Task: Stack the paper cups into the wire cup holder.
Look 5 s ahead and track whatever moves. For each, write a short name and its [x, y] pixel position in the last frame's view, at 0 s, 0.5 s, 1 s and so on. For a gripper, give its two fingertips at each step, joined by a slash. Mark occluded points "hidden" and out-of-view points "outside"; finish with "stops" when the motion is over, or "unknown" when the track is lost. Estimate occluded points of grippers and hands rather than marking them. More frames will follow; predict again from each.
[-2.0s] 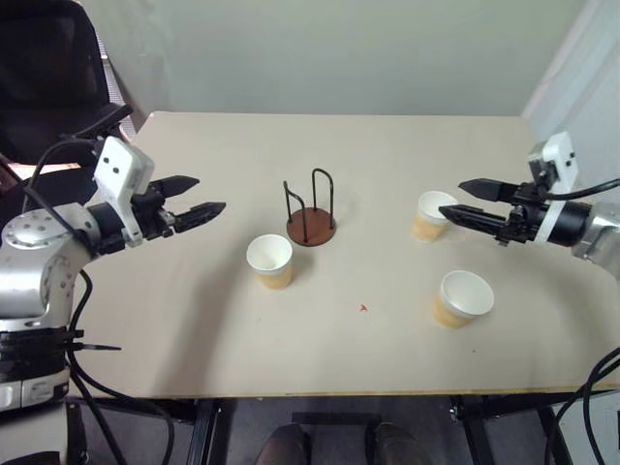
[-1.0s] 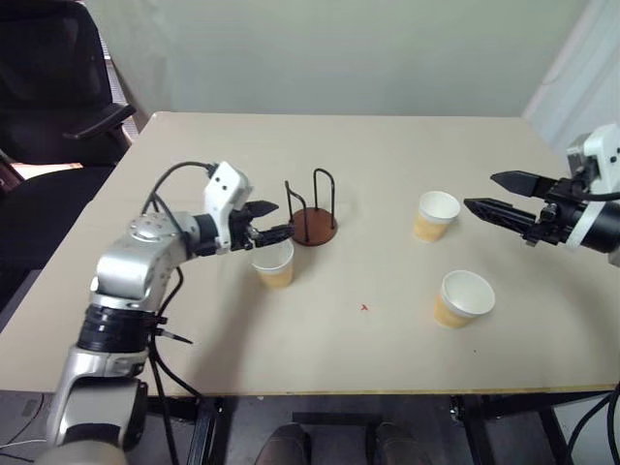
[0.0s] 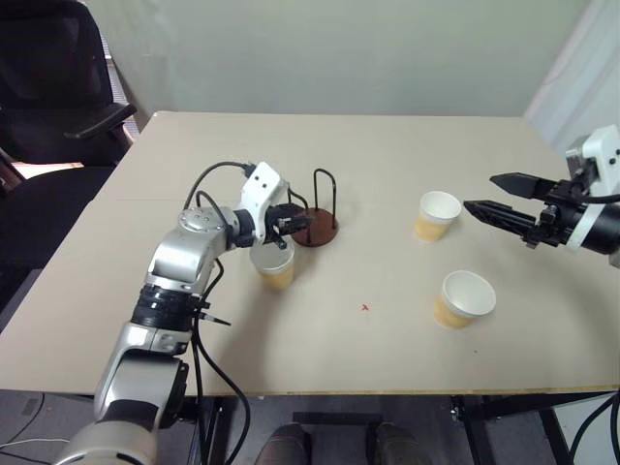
wire cup holder with wooden base: [311, 210] [312, 211] [314, 212] [361, 236] [374, 272] stops
yellow and white paper cup: [437, 215] [437, 215] [437, 215] [437, 215] [437, 215] [438, 215] [439, 216] [440, 217] [429, 222] [409, 227] [389, 233]
left gripper: [304, 209]/[312, 220] [306, 204]/[321, 221] [326, 207]/[331, 213] [375, 234]/[378, 240] [388, 278]/[389, 285] [371, 262]/[373, 290] [347, 230]/[353, 267] [324, 198]/[332, 244] [311, 196]/[320, 243] [299, 204]/[306, 250] [287, 212]/[293, 257]
right gripper: [489, 178]/[463, 202] [492, 181]/[465, 204] [495, 182]/[467, 207] [498, 183]/[473, 208] [499, 185]/[473, 212] [486, 191]/[464, 219] [466, 202]/[449, 232] [446, 212]/[434, 244] [433, 222]/[423, 248] [417, 230]/[407, 252] [400, 239]/[391, 257]

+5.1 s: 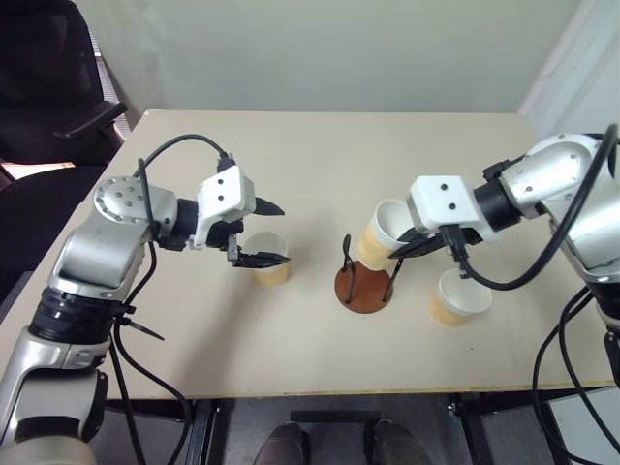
yellow and white paper cup: [385, 234] [378, 250] [375, 260] [373, 268] stops
yellow and white paper cup: [271, 261] [268, 260] [265, 259] [266, 251] [304, 220] [356, 218] [381, 238] [380, 248] [379, 258] stops
yellow and white paper cup: [465, 298] [465, 298] [465, 298] [465, 298] [465, 298] [465, 298] [465, 298] [465, 298] [465, 298] [466, 299] [468, 284]
left gripper: [285, 213]/[291, 259] [277, 230]/[281, 266] [267, 251]/[269, 276] [263, 259]/[264, 275] [295, 223]/[304, 243] [344, 218]/[352, 240] [364, 230]/[364, 254] [346, 220]/[341, 253] [329, 210]/[317, 253] [319, 202]/[306, 251] [311, 201]/[300, 249]
right gripper: [397, 240]/[387, 258] [401, 223]/[396, 246] [418, 202]/[410, 228] [440, 190]/[431, 220] [479, 210]/[471, 245] [501, 224]/[492, 262] [501, 237]/[489, 277] [488, 256]/[476, 300] [476, 275]/[463, 322] [464, 292]/[455, 333] [464, 291]/[456, 301]

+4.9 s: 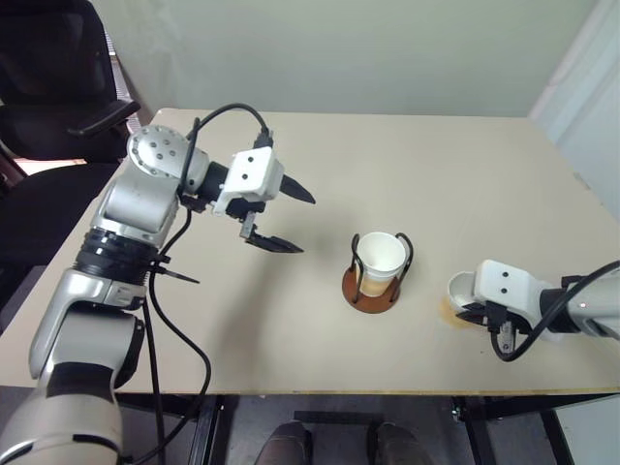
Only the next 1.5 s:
yellow and white paper cup: [468, 299] [469, 221] [413, 229] [388, 234]
left gripper: [316, 202]/[304, 251] [292, 197]/[286, 243] stops
right gripper: [462, 306]/[455, 315] [471, 232]/[458, 246] [418, 239]/[410, 253] [393, 244]/[389, 257]

